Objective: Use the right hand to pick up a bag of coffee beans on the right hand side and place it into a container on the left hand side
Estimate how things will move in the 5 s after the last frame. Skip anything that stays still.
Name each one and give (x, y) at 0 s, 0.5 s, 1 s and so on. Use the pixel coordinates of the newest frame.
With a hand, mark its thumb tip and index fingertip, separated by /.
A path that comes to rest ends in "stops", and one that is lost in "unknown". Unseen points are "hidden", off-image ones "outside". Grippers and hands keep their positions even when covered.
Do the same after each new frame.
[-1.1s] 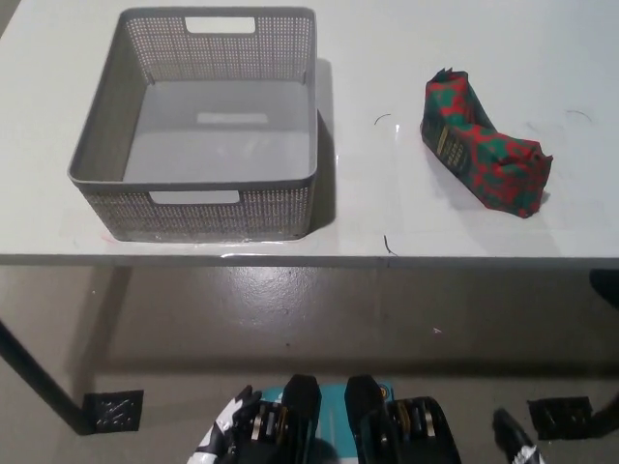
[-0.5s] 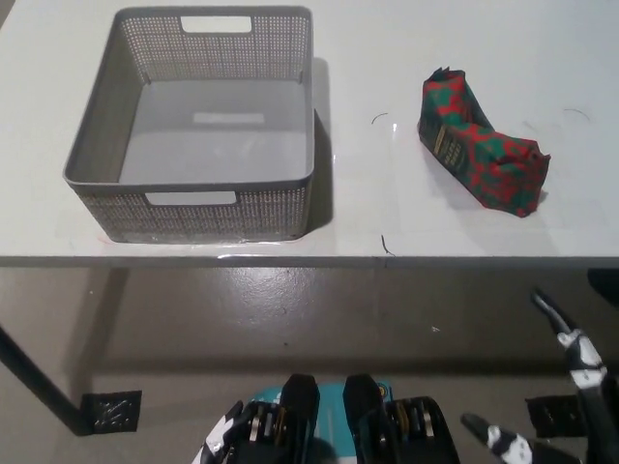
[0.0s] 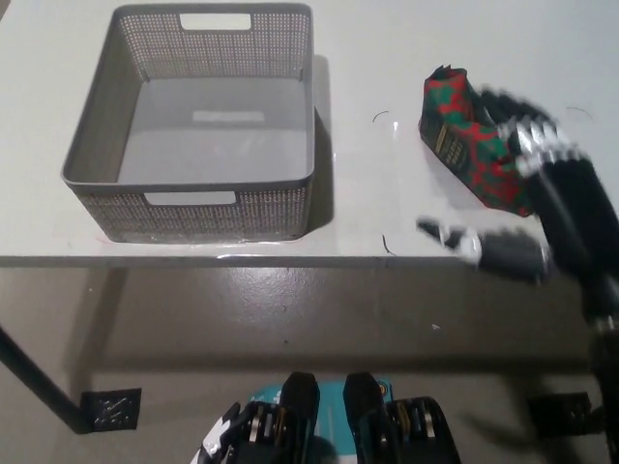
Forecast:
red and green coffee bag: (485, 147) (493, 150) (497, 152) (497, 151) (494, 149) (491, 146) (489, 138) (488, 123) (476, 91) (408, 17) (288, 20)
left robot hand: (230, 437)/(237, 405) outside outside (199, 359)/(220, 308) (241, 253)/(261, 194) (245, 252)/(270, 201) (227, 272)/(255, 212) (223, 278)/(250, 218) (222, 285)/(248, 219) (234, 283)/(256, 232) (240, 289)/(262, 244)
right robot hand: (418, 223)/(477, 93) (440, 114)/(479, 12) (475, 115)/(511, 41) (481, 144)/(518, 83) (467, 156)/(504, 100) (457, 166)/(492, 117) (477, 163)/(499, 115) (484, 144)/(510, 97) (469, 106)/(504, 67) (383, 15)/(424, 0) (268, 15)/(300, 0)

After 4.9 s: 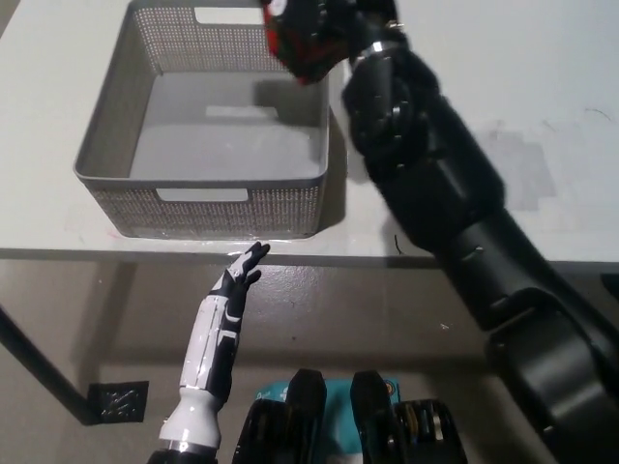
red and green coffee bag: (295, 12) (259, 53) (241, 124) (238, 139) stops
left robot hand: (238, 288)/(259, 244) (250, 290)/(271, 248) (255, 295)/(279, 250) (251, 302)/(275, 258) (239, 306)/(262, 264) (220, 305)/(239, 266) (214, 308)/(232, 271) (219, 304)/(235, 273) (211, 328)/(227, 295) (205, 314)/(222, 270) (216, 313)/(223, 274)
right robot hand: (272, 3)/(308, 0) (251, 66)/(270, 2) (232, 64)/(263, 1) (276, 63)/(343, 4) (384, 131)/(463, 15) (449, 309)/(532, 184) (431, 405)/(495, 304) (430, 421)/(487, 324) (437, 436)/(496, 334) (440, 443)/(500, 337) (435, 433)/(496, 328)

